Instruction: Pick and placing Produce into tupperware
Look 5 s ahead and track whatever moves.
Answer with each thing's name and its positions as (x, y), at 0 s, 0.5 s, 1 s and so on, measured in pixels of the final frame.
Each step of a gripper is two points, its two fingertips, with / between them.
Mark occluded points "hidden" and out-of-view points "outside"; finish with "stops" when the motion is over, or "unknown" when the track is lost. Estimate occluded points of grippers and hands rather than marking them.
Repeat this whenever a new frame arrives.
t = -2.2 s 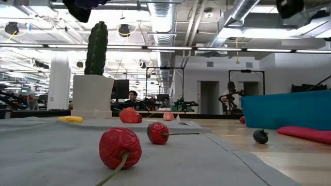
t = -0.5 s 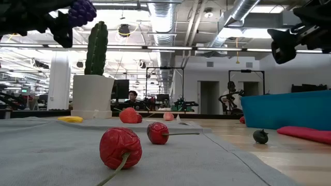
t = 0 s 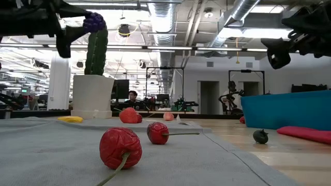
purple grape bunch: (94, 23) (95, 25) (94, 26) (95, 31) (123, 27) (173, 30) (219, 40) hidden hidden hidden hidden
robot's left gripper: (95, 28)/(93, 15) (95, 30)/(93, 17) (95, 29)/(91, 16) (98, 35)/(94, 23) (123, 28)/(122, 17) (178, 24)/(180, 13) (220, 39)/(225, 28) (258, 60)/(266, 49) (261, 68)/(273, 55) (274, 22)/outside outside
robot's right gripper: (283, 22)/(261, 40) (282, 26)/(261, 44) (283, 26)/(262, 44) (283, 26)/(261, 44) (282, 27)/(261, 43) (296, 10)/(268, 28) outside/(272, 10) outside outside outside outside

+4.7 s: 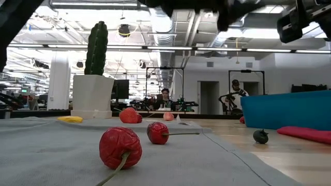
robot's left gripper: outside outside outside outside (108, 13)/outside (99, 14)/outside (87, 24)/(74, 9) (86, 37)/(75, 24) (84, 41)/(72, 29) (83, 39)/(69, 27) (85, 45)/(75, 34)
robot's right gripper: outside outside outside outside outside outside outside/(253, 20) outside/(235, 8) (238, 17)/(223, 42) (239, 39)/(227, 60) (250, 30)/(235, 57)

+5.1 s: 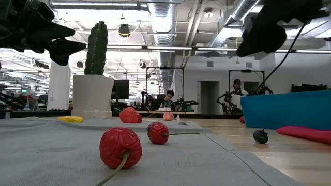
robot's right gripper: (258, 24)/(239, 54) (264, 64)/(252, 83) (259, 113)/(248, 110) (259, 128)/(250, 120) (259, 127)/(249, 121) (264, 129)/(255, 124) (262, 128)/(252, 123) (253, 132)/(251, 126) (263, 139)/(260, 133) (261, 137)/(260, 134) (259, 136)/(258, 134)

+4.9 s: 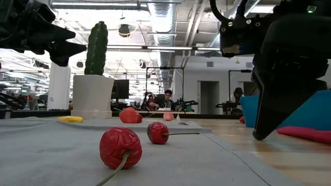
dark blueberry: (260, 134) hidden hidden hidden hidden hidden hidden hidden (265, 22) (266, 38) hidden
robot's right gripper: (260, 136)/(259, 134) (218, 121)/(218, 120) (153, 63)/(155, 66) outside outside outside outside outside outside/(270, 1) (262, 33)/(262, 39) (278, 74)/(278, 78)

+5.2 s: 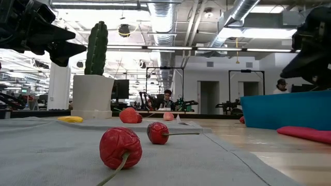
robot's left gripper: (85, 49)/(75, 38) (85, 49)/(75, 38) (85, 49)/(75, 38) (85, 49)/(75, 38) (88, 50)/(81, 38) (89, 38)/(85, 18) (90, 40)/(87, 21) (83, 33)/(74, 15) (88, 54)/(81, 45) (81, 83)/(73, 83) (77, 105)/(66, 110)
robot's right gripper: (284, 73)/(285, 77) (298, 79)/(300, 88) (287, 61)/(292, 82) outside outside/(245, 19) (239, 13)/(233, 35) (241, 10)/(234, 34) stops

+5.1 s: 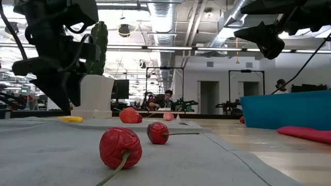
red cherry with stem: (121, 148) (121, 148) (121, 148) (121, 148) (121, 148) (120, 147) (118, 146) (102, 139) (118, 139) (116, 139) (115, 139)
red cherry with stem: (158, 133) (158, 133) (158, 133) (158, 133) (158, 133) (158, 133) (155, 133) (143, 129) (147, 129) stops
red strawberry: (129, 116) (129, 116) (129, 116) (129, 116) (129, 116) (129, 116) (127, 115) (124, 115) (121, 115) stops
grey cloth: (124, 151) (124, 151) (124, 151) (124, 151) (124, 151) (124, 150) (122, 149) (112, 147) (115, 146) stops
robot's left gripper: (78, 106)/(67, 111) (78, 109)/(68, 111) (77, 111)/(68, 112) (73, 114)/(66, 115) (72, 121)/(62, 121) (72, 124)/(64, 125) (63, 124)/(59, 125) (66, 119)/(57, 125) (63, 118)/(51, 125) (77, 108)/(64, 115) (76, 110)/(68, 114)
robot's right gripper: (241, 10)/(234, 34) (241, 11)/(234, 34) (241, 10)/(234, 34) (241, 10)/(234, 34) (241, 11)/(234, 34) (241, 12)/(234, 35) (241, 12)/(234, 35) (241, 12)/(234, 35) (237, 23)/(232, 46) (234, 15)/(228, 38) (234, 15)/(228, 39)

